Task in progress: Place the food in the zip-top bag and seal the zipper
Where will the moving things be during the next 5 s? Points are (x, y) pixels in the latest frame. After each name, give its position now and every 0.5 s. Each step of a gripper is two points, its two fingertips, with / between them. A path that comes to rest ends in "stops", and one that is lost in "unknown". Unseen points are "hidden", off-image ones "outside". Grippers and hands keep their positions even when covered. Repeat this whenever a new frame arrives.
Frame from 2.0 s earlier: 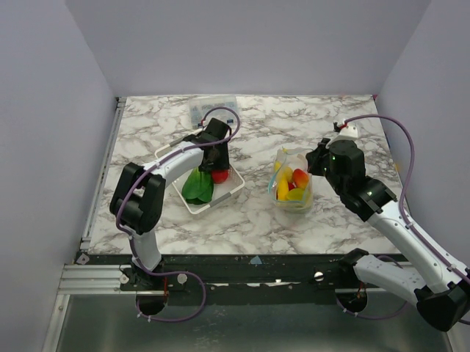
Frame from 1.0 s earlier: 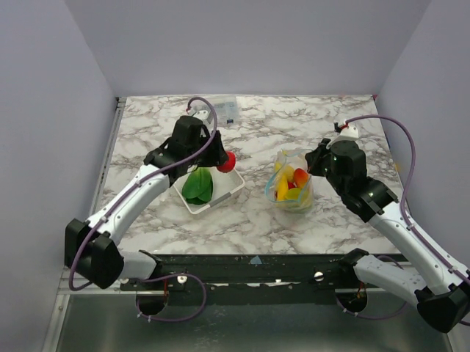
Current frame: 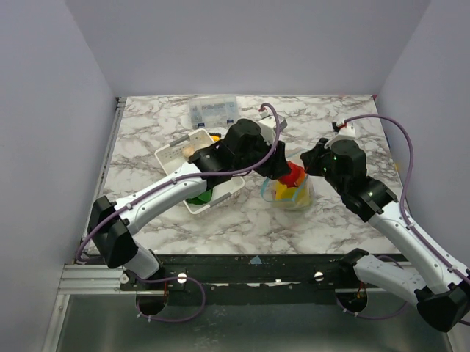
red tomato: (292, 175) (288, 187) (287, 187) (285, 183) (281, 176) (270, 178) (266, 179) (265, 181) (266, 183) (265, 180) (267, 184)
clear zip-top bag with toy fruit: (289, 181) (291, 180) (292, 180) (291, 182) (288, 185) (278, 189) (274, 191) (273, 193) (275, 194) (280, 191) (285, 192)
left gripper: (284, 178)/(292, 169) (269, 184)/(279, 175) (265, 202)/(270, 197) (273, 194)/(276, 191) (282, 189)/(283, 186) (252, 176)/(240, 159) (243, 172)/(232, 149) (253, 178)/(250, 160) (259, 176)/(259, 172) (260, 170)/(261, 167) (264, 175)/(265, 172)
right gripper: (300, 155)/(303, 158) (301, 155)/(303, 158) (300, 155)/(303, 158) (298, 156)/(300, 159) (294, 156)/(296, 159) (283, 164)/(286, 166) (278, 168)/(281, 170) (274, 172)/(277, 174) (275, 172)/(278, 174) (277, 163)/(289, 169) (264, 171)/(284, 178)

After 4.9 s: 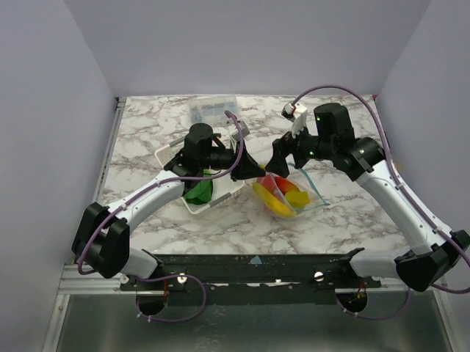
clear zip-top bag with toy fruit: (285, 192) (285, 193) (282, 196) (283, 195) (283, 195) (283, 195) (283, 196) (281, 195) (277, 195) (273, 192) (276, 186)
left gripper: (265, 175)/(266, 172) (259, 175)/(260, 172) (259, 178)/(260, 175) (260, 180)/(261, 177) (261, 180)/(261, 177) (260, 179)/(261, 176) (260, 178)/(261, 175) (256, 174)/(256, 171) (250, 168)/(249, 165) (244, 163)/(243, 159) (255, 155)/(255, 152)
right gripper: (266, 169)/(286, 177) (255, 178)/(277, 186) (260, 181)/(281, 187) (265, 178)/(272, 181) (264, 175)/(267, 178) (260, 173)/(263, 175) (257, 170)/(260, 173) (265, 173)/(268, 176) (281, 180)/(283, 183) (297, 187)/(299, 190) (307, 184)/(311, 192)

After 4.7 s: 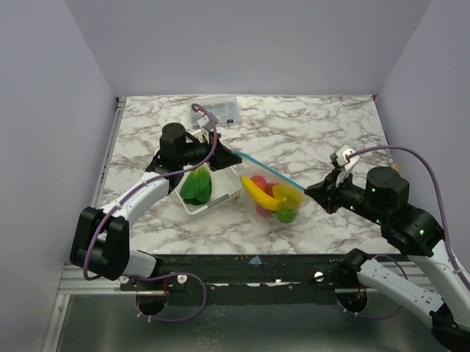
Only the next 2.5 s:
red tomato: (258, 184) (269, 176) (281, 167) (290, 162) (297, 160) (304, 159)
clear zip-top bag with toy fruit: (271, 190) (280, 184) (289, 178) (298, 176) (307, 176) (315, 175)
left gripper: (242, 161)/(241, 158) (265, 151)/(265, 148) (288, 141)/(290, 139) (262, 143)/(257, 139) (204, 153)/(186, 145) (146, 162)/(114, 152)
right gripper: (304, 191)/(305, 194) (309, 180)/(314, 190) (314, 169)/(323, 187) (326, 162)/(335, 186) (342, 158)/(351, 188) (359, 154)/(367, 189)

